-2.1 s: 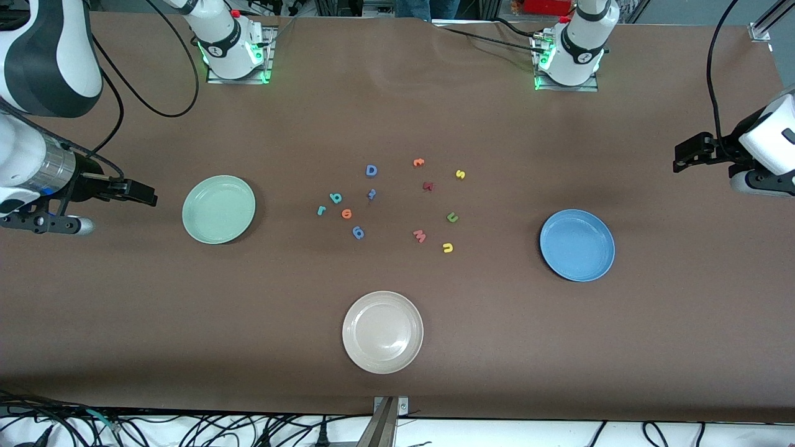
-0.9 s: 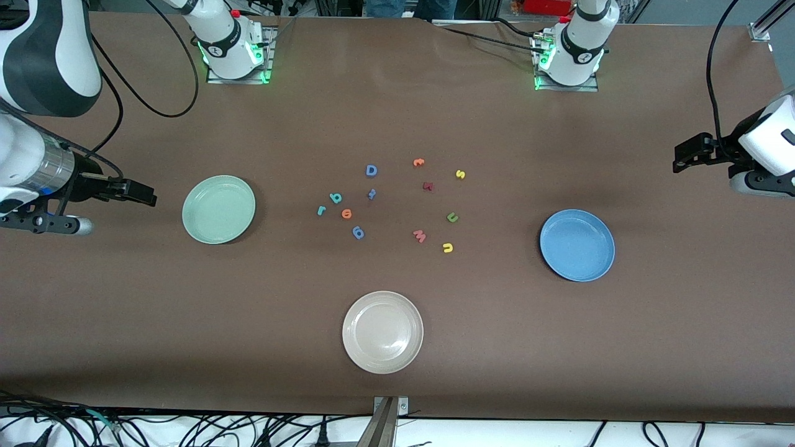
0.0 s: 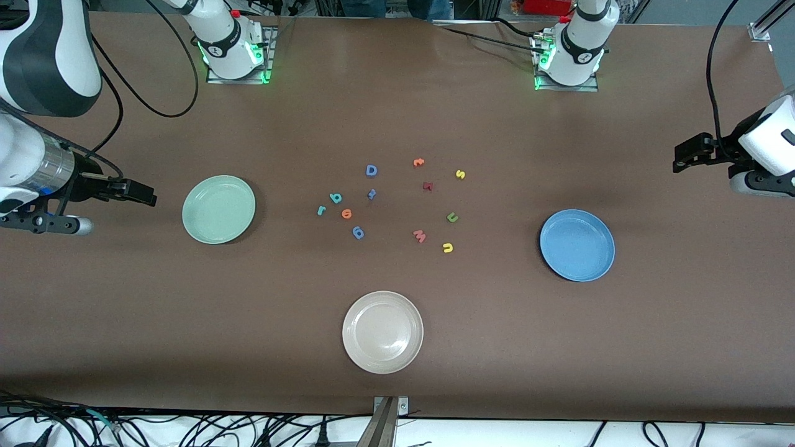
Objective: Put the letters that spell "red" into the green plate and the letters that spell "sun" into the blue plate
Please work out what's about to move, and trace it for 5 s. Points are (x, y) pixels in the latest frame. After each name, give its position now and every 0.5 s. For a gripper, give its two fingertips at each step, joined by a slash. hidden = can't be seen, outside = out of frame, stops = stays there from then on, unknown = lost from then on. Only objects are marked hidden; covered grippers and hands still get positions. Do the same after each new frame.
robot's right gripper: (111, 198)/(153, 202) (111, 198)/(153, 202) (111, 198)/(153, 202) (111, 198)/(153, 202) (111, 198)/(153, 202) (111, 198)/(153, 202) (111, 198)/(153, 202) (111, 197)/(153, 202) (112, 195)/(154, 200) (135, 197)/(176, 202) (217, 195)/(255, 209)

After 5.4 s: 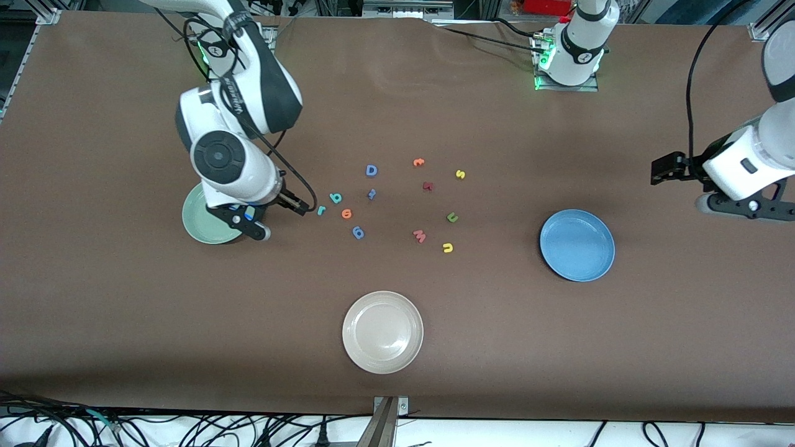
robot's left gripper: (652, 180)/(701, 186) (609, 179)/(653, 190) (535, 178)/(573, 193) (479, 170)/(512, 185) (466, 170)/(497, 182) (449, 168)/(479, 179) (446, 168)/(474, 178) (446, 166)/(471, 174) (450, 169)/(461, 171) stops
robot's right gripper: (266, 186)/(299, 207) (308, 181)/(331, 206) (317, 184)/(338, 209) (325, 182)/(342, 206) (327, 186)/(340, 204) (332, 187)/(343, 202) stops

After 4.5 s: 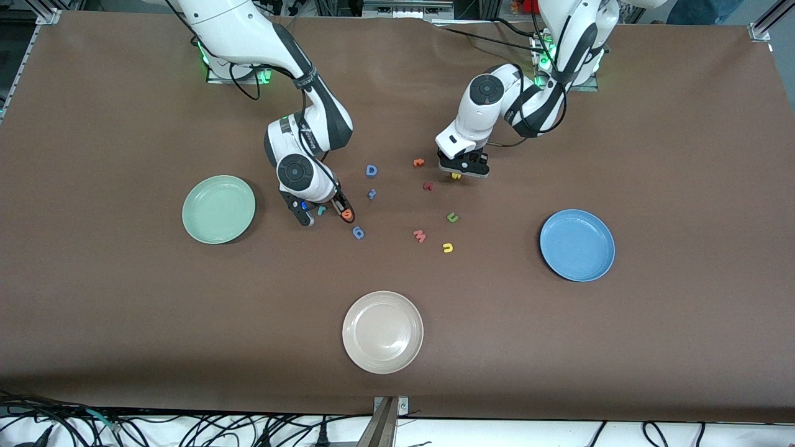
robot's left gripper: (451, 170)/(461, 171) (447, 170)/(460, 172) (446, 172)/(459, 173) (448, 172)/(458, 173) (449, 172)/(458, 173) (449, 172)/(457, 173) (448, 173)/(457, 173) (446, 178)/(455, 179) (472, 197)/(481, 196) (515, 217)/(524, 215) (560, 224)/(570, 224)
robot's right gripper: (335, 190)/(341, 199) (336, 191)/(341, 199) (302, 183)/(308, 192) (240, 180)/(248, 188) (210, 179)/(219, 185) (212, 177)/(220, 183) (213, 179)/(222, 185) (211, 178)/(224, 187) (205, 176)/(231, 192) (209, 175)/(239, 192) (255, 185)/(288, 197)

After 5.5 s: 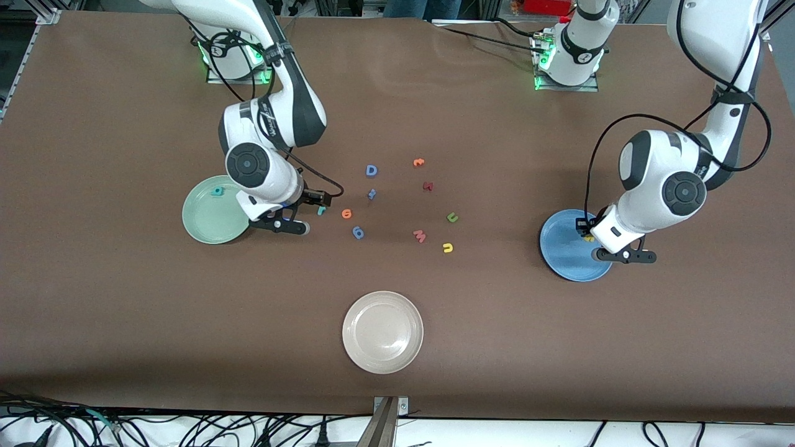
yellow letter s: (589, 237) (578, 244) (571, 247) hidden (571, 247) stops
robot's left gripper: (583, 233)/(592, 233) (576, 237)/(591, 238) (563, 236)/(597, 238) (495, 220)/(528, 225) (456, 213)/(488, 216) (439, 227)/(471, 228) (433, 225)/(463, 226) (435, 219)/(465, 221) stops
robot's right gripper: (289, 198)/(322, 203) (298, 207)/(329, 208) (305, 208)/(334, 211) (310, 209)/(330, 211) (316, 211)/(328, 212) (319, 211)/(325, 212) (316, 209)/(321, 209) (265, 202)/(271, 203) (207, 198)/(213, 199) (187, 204)/(193, 204) (196, 203)/(202, 204)

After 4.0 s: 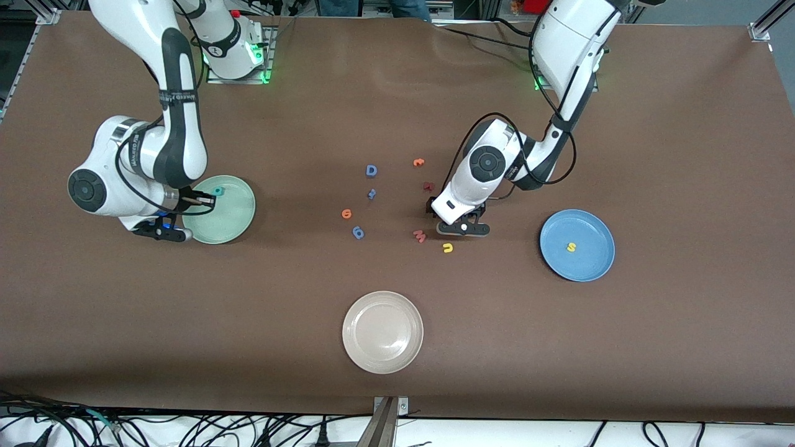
robot's left gripper: (435, 214)/(463, 216) (438, 216)/(466, 218) (438, 218)/(466, 218) (443, 220)/(461, 219) (446, 220)/(458, 220) (447, 220)/(458, 220) (452, 224)/(463, 223) (495, 228)/(507, 228) (545, 231)/(557, 232) (574, 232)/(587, 233) (563, 232)/(597, 233)
robot's right gripper: (207, 198)/(213, 199) (187, 204)/(193, 204) (196, 203)/(202, 204) (192, 202)/(206, 204) (188, 200)/(218, 203) (222, 196)/(253, 205) (284, 196)/(314, 208) (315, 204)/(345, 214) (327, 206)/(355, 216) (332, 208)/(354, 217) (338, 209)/(358, 217)

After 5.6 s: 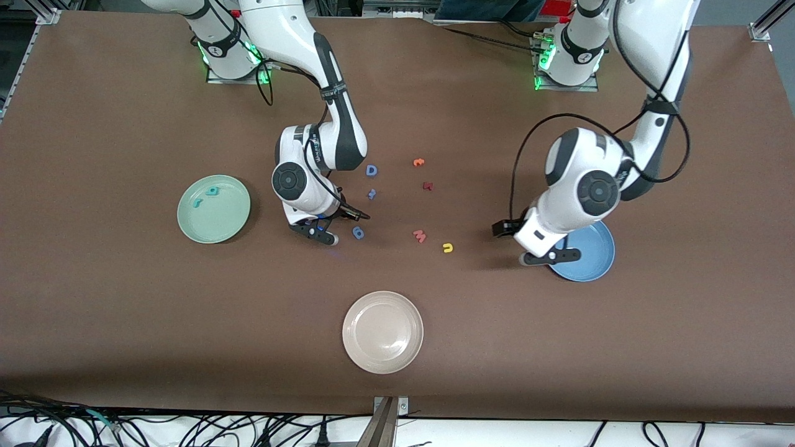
robot's left gripper: (500, 233)/(534, 231) (464, 248)/(497, 245) (444, 250)/(477, 247) (436, 250)/(467, 247) (436, 252)/(467, 248) (438, 251)/(461, 248) (443, 250)/(452, 248) (446, 256)/(455, 254) (483, 251)/(493, 251) (536, 245)/(546, 245) (570, 237)/(580, 238)
robot's right gripper: (344, 211)/(353, 215) (341, 211)/(349, 214) (291, 207)/(300, 210) (230, 206)/(239, 209) (230, 208)/(239, 210) (230, 207)/(239, 209) (221, 205)/(232, 208) (200, 202)/(229, 208) (180, 195)/(213, 200) (164, 189)/(196, 195) (138, 194)/(171, 200)

